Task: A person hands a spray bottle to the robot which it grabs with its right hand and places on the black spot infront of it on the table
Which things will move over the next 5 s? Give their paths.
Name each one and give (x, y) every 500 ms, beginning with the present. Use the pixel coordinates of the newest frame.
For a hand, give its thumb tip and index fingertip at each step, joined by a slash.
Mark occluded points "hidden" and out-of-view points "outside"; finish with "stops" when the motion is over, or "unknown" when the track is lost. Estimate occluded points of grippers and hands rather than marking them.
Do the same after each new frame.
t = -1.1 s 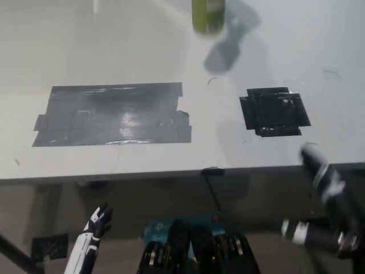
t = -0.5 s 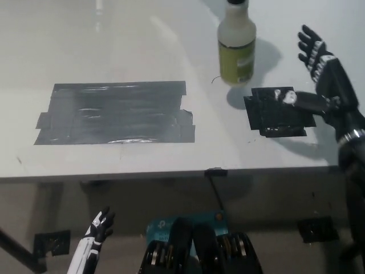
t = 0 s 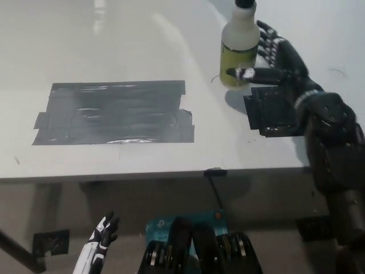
spray bottle with green label: (240, 41) (224, 45) (223, 41) (241, 28) (271, 34) (281, 60) (270, 70) (267, 73) (270, 72) stops
left robot hand: (117, 236)/(112, 212) (119, 238)/(115, 214) (119, 236)/(115, 211) (118, 233)/(114, 208) (116, 230)/(112, 206) (116, 228)/(111, 204) (116, 224)/(112, 200) (115, 220)/(111, 197) (115, 217)/(112, 194) stops
right robot hand: (226, 71)/(257, 22) (195, 62)/(237, 17) (200, 49)/(228, 27) (217, 33)/(242, 19) (247, 38)/(272, 24) (257, 66)/(281, 51) (246, 76)/(270, 64) (244, 81)/(271, 63) (250, 88)/(283, 55) (270, 98)/(300, 51) (310, 109)/(347, 47)

